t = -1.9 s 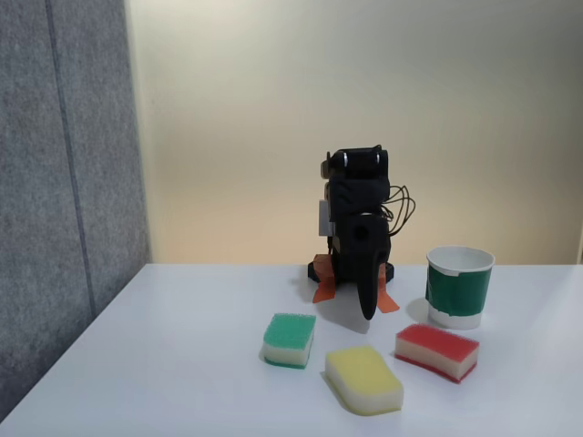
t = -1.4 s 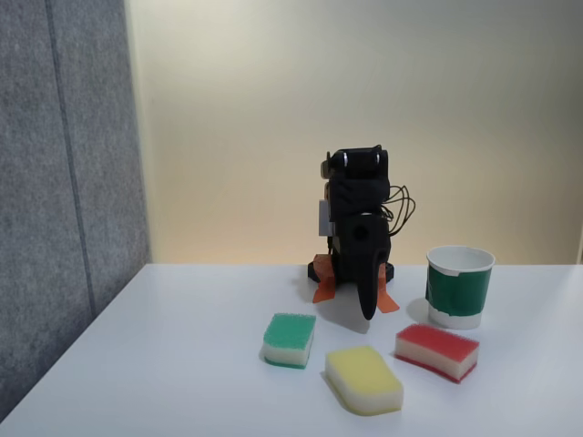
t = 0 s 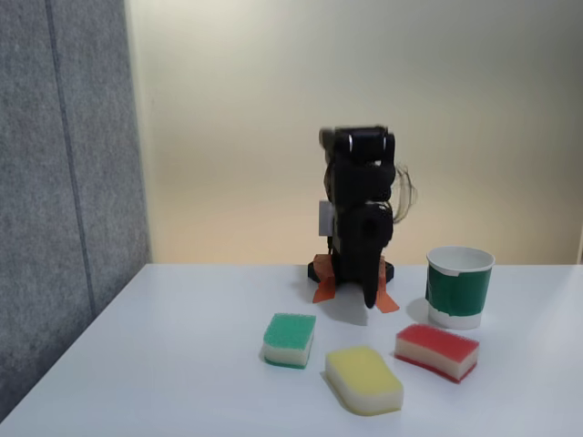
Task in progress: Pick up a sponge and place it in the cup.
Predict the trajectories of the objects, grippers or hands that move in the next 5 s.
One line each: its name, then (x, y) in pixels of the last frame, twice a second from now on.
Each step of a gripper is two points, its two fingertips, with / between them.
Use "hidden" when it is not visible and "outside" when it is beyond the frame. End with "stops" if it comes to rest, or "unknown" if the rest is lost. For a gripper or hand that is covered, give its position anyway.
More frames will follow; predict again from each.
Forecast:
red and white sponge: (436, 352) (436, 352) (436, 352) (441, 355) (457, 358) (477, 358) (496, 327) (515, 248) (504, 235) (486, 237) (481, 230)
black robot gripper: (370, 307)/(368, 300) (408, 302)/(399, 294) (450, 320)/(411, 299) (470, 354)/(412, 324) (470, 364)/(419, 337) (465, 358)/(440, 341) (470, 323)/(459, 313) (487, 246)/(476, 236) (478, 234)/(467, 224) (461, 236)/(451, 227) (455, 231)/(444, 222)

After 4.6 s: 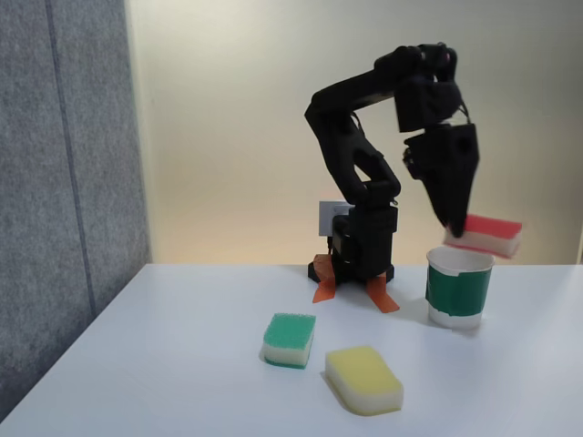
red and white sponge: (483, 237) (480, 229) (466, 262) (458, 278) stops
black robot gripper: (457, 237)/(447, 228) (455, 229)/(444, 221) (456, 228)/(438, 229) (451, 233)/(437, 233) (424, 264)/(419, 259) (396, 297)/(392, 290) (382, 308)/(380, 302) (375, 313)/(373, 307) (368, 319)/(366, 312) stops

